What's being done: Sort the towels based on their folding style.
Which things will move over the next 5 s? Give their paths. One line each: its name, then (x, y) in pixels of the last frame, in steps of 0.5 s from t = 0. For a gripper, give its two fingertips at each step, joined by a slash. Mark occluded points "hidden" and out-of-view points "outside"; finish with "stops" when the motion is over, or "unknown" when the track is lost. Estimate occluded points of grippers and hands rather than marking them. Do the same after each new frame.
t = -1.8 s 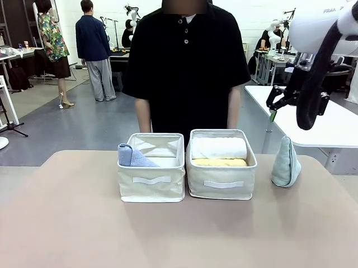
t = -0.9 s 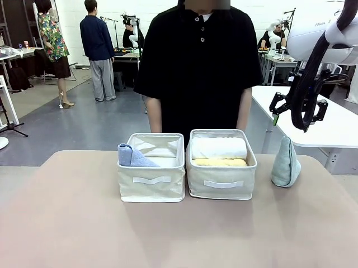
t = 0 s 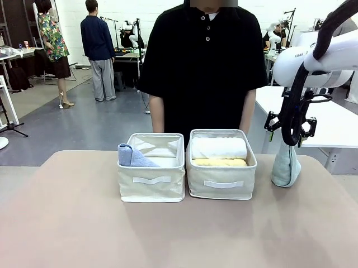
light green triangular folded towel: (286, 165) (286, 165) (286, 164) (289, 160) (305, 136) (316, 125) (298, 121) (245, 114) (190, 117) (182, 115) (173, 114)
robot's right gripper: (298, 147)/(271, 141) (287, 151)/(280, 150) (284, 151)/(282, 150) (285, 151)/(282, 150) (320, 115)/(314, 114) (335, 100)/(328, 99) (332, 101)/(325, 101) (246, 82)/(242, 84) (201, 91)/(200, 93) (200, 91)/(200, 93) (192, 91)/(192, 93)

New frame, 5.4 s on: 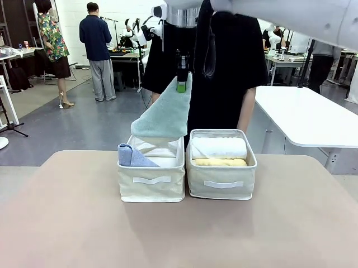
light green triangular folded towel: (166, 113) (158, 118) (157, 120) (157, 122) (159, 127) (162, 136) (162, 144) (163, 151) (164, 156) stops
robot's right gripper: (181, 89)/(181, 91) (172, 95)/(172, 97) (169, 99)/(170, 102) (169, 99)/(170, 101) (172, 105)/(172, 107) (174, 114)/(174, 116) (174, 124)/(175, 126) (172, 134)/(173, 136) (172, 144)/(172, 146) (170, 143)/(172, 149) (170, 139)/(173, 150)

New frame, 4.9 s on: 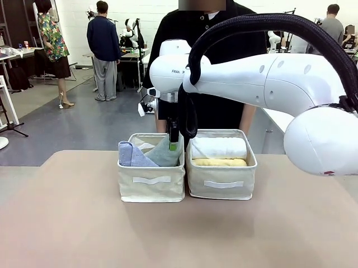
robot's right gripper: (170, 140)/(172, 150) (170, 138)/(172, 149) (168, 128)/(170, 139) (199, 97)/(201, 110) (281, 96)/(278, 111) (296, 110)/(291, 126) (297, 109)/(291, 125) (297, 108)/(291, 124) (357, 75)/outside outside outside

